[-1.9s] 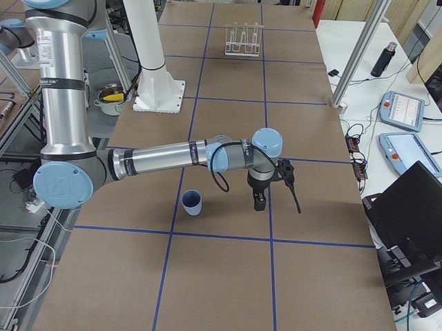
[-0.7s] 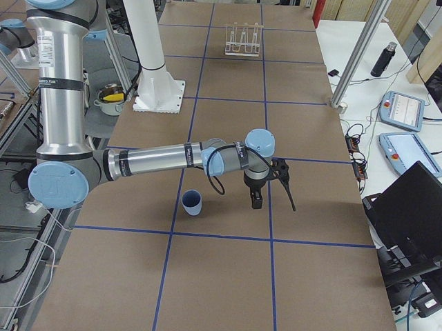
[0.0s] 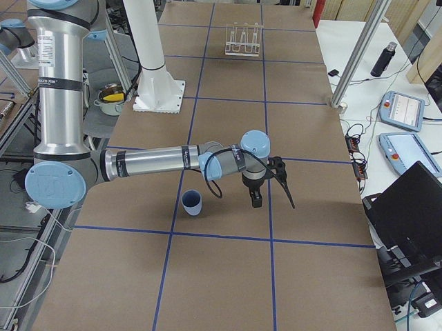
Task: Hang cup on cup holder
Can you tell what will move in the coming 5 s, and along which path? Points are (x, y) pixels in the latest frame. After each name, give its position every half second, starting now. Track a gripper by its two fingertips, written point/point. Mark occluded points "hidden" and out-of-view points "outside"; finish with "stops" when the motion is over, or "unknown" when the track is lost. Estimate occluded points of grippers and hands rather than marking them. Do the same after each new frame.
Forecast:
light blue cup: (192, 203) (192, 203) (192, 203) (192, 203) (192, 203) (192, 203) (192, 203) (192, 203) (194, 199) (196, 193) hidden
robot's right gripper: (250, 184)/(255, 204) (247, 183)/(253, 204) (235, 181)/(241, 202) (215, 188)/(220, 209) (201, 190)/(207, 210) (197, 192)/(203, 212) (194, 195)/(200, 215) (193, 198)/(199, 217) (194, 205)/(196, 214) (199, 202)/(199, 203) (221, 176)/(221, 177)

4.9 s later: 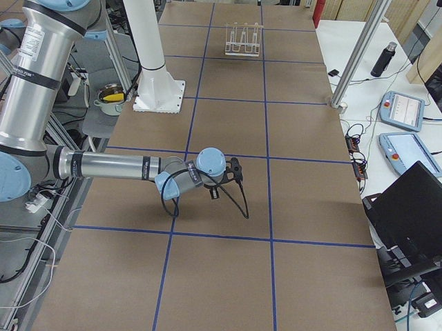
light blue cup: hidden (269, 129) (273, 116) (274, 98) (270, 85) (267, 71) (259, 63) (251, 55) (244, 47) (241, 44) (239, 42)
robot's left gripper: (260, 2)/(260, 6) (265, 13)/(264, 17) (271, 21)/(272, 25) (272, 25)/(273, 29) (271, 32)/(274, 33) (271, 38)/(275, 34) (265, 40)/(270, 33) (256, 45)/(261, 36) (250, 43)/(257, 32) (248, 40)/(254, 28) (242, 43)/(249, 29)
robot's right gripper: (212, 186)/(212, 187) (249, 147)/(249, 148) (268, 119)/(268, 120) (275, 110)/(275, 111) (269, 95)/(269, 96) (264, 80)/(264, 81) (255, 71)/(255, 72) (245, 61)/(245, 62) (241, 55)/(240, 56) (239, 51)/(239, 51) (236, 49)/(236, 50)

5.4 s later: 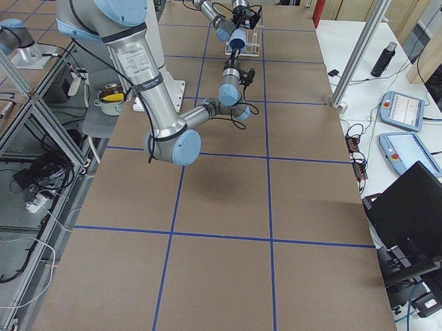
light blue cup: (238, 39) (237, 39) (236, 39) (236, 39) (241, 41) (247, 42) (258, 41) (273, 38) (268, 32) (258, 25) (255, 26)
robot's left gripper: (238, 44)/(246, 30) (235, 44)/(243, 30) (234, 45)/(241, 31) (233, 45)/(239, 32) (232, 44)/(238, 33) (238, 44)/(242, 32) (259, 43)/(261, 34) (274, 35)/(276, 32) (270, 27)/(271, 30) (258, 16)/(257, 23) (256, 17)/(254, 25)
robot's right gripper: (235, 49)/(235, 50) (234, 49)/(234, 50) (233, 49)/(233, 50) (233, 49)/(233, 49) (237, 47)/(232, 57) (243, 59)/(241, 75) (255, 88)/(259, 106) (278, 120)/(284, 139) (288, 154)/(297, 172) (286, 171)/(296, 189) (278, 167)/(287, 186)

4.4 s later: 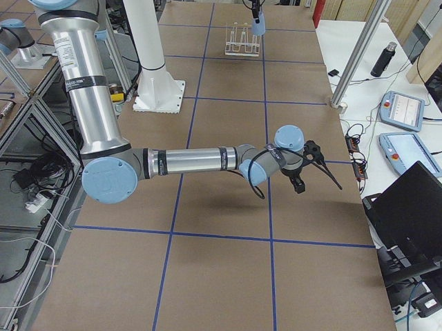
light blue cup: (258, 25) (255, 26) (254, 28) (254, 30) (254, 32) (254, 34) (254, 36) (254, 40) stops
robot's left gripper: (259, 17)/(258, 23) (256, 17)/(254, 24) (256, 20)/(254, 27) (257, 22)/(255, 29) (256, 24)/(255, 30) (257, 26)/(256, 33) (257, 28)/(256, 35) (257, 27)/(255, 36) (262, 19)/(259, 27) (269, 2)/(265, 10) outside/(266, 1)
robot's right gripper: (287, 170)/(297, 189) (278, 167)/(287, 186) (276, 166)/(284, 186) (275, 166)/(284, 185) (275, 167)/(283, 186) (275, 167)/(283, 186) (275, 166)/(283, 186) (274, 166)/(283, 186) (275, 161)/(283, 180) (275, 149)/(281, 168) (261, 161)/(266, 181)

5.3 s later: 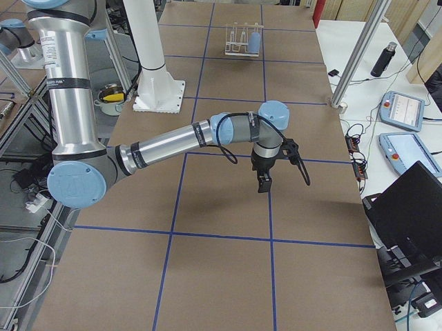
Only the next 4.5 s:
robot's right gripper: (255, 170)/(261, 191) (254, 168)/(260, 189) (255, 168)/(261, 188) (252, 171)/(257, 192) (258, 180)/(264, 202) (261, 178)/(266, 200) (260, 181)/(264, 203) (260, 184)/(264, 206) (250, 195)/(253, 217) (246, 200)/(248, 222)

